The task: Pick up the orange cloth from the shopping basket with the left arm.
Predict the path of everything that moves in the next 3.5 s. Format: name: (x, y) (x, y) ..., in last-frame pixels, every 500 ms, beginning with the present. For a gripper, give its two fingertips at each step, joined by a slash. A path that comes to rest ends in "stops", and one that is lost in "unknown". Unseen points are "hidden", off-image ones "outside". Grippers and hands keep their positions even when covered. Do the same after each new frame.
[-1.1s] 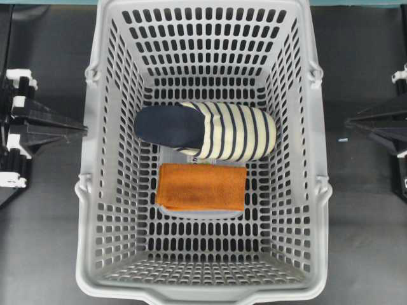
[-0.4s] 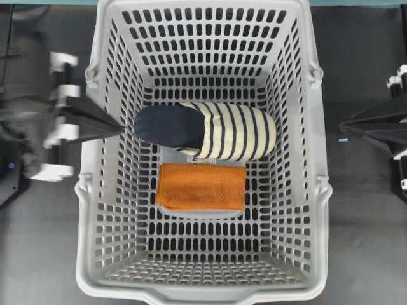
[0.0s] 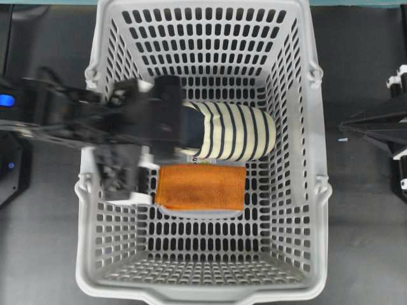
orange cloth: (201, 187) (201, 187) (201, 187) (199, 186) (199, 181) (202, 172) (205, 164) (205, 164)
robot's left gripper: (183, 153)/(183, 158) (221, 151)/(218, 195) (225, 165)/(223, 213) (203, 168)/(201, 211) (200, 181)/(199, 196) (221, 169)/(220, 182) (219, 155)/(218, 170) (221, 155)/(220, 170)
robot's right gripper: (357, 128)/(356, 118) (356, 128)/(355, 119) (355, 130)/(355, 121) (359, 129)/(358, 120) (360, 129)/(359, 120) (360, 129)/(359, 119) (362, 128)/(361, 119) (365, 127)/(364, 118)

